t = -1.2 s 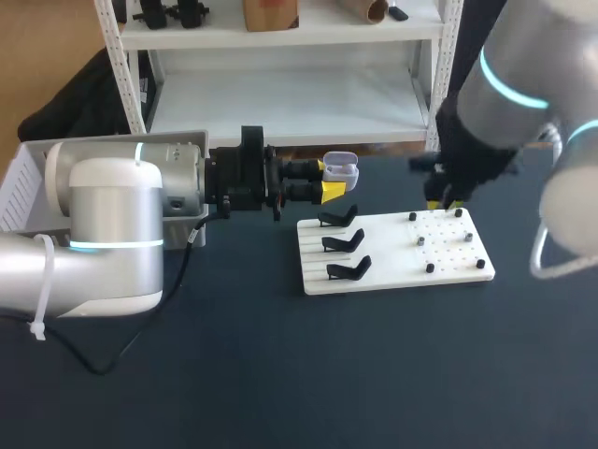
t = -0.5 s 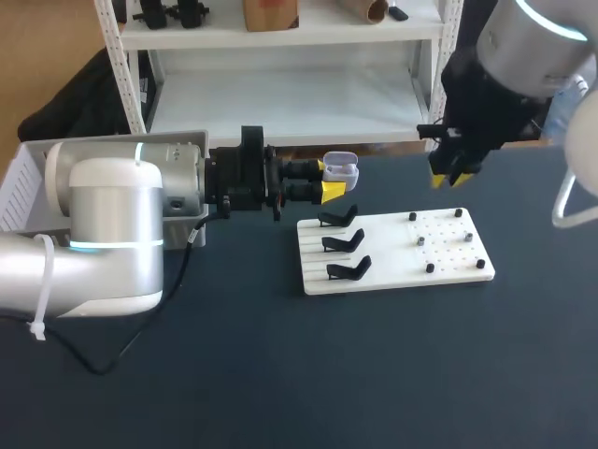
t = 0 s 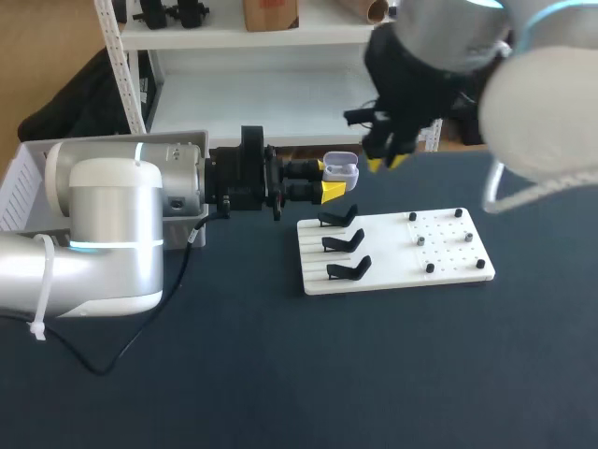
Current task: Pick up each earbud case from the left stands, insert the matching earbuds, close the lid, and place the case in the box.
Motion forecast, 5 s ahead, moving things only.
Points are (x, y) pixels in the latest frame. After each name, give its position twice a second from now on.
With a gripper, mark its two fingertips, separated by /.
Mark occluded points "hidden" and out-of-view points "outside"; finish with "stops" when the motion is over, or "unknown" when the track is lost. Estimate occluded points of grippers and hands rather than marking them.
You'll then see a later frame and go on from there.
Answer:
lavender earbud: (382, 169) (350, 163) (341, 163) (336, 164) (341, 167) (339, 172) (335, 170) (335, 169) (335, 169) (335, 169) hidden
robot's right gripper: (377, 166)/(388, 164) (345, 157)/(355, 155) (338, 161)/(348, 158) (330, 161)/(340, 158) (334, 164)/(344, 161) (334, 171)/(343, 168) (325, 173)/(346, 166) (335, 134)/(358, 128) (347, 150)/(367, 146) (349, 163)/(369, 159) (372, 160)/(398, 158)

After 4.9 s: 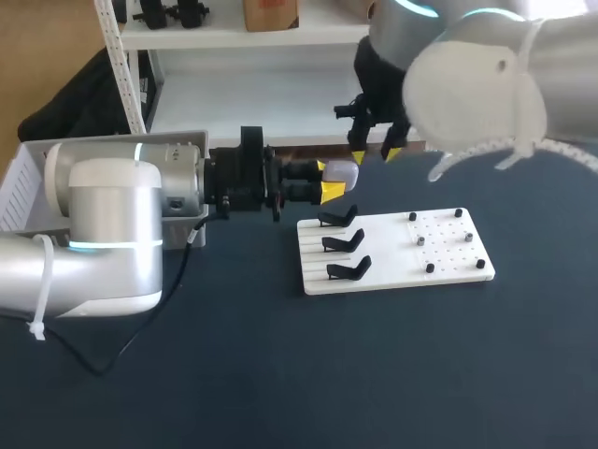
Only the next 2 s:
lavender earbud case: (340, 176) (311, 151) (214, 123) (136, 155) (130, 174)
robot's left gripper: (341, 176)/(343, 186) (315, 142)/(317, 154) (211, 122)/(214, 134) (137, 155)/(140, 165) (130, 176)/(134, 184)
robot's right gripper: (363, 159)/(386, 157) (392, 185)/(448, 186) stops

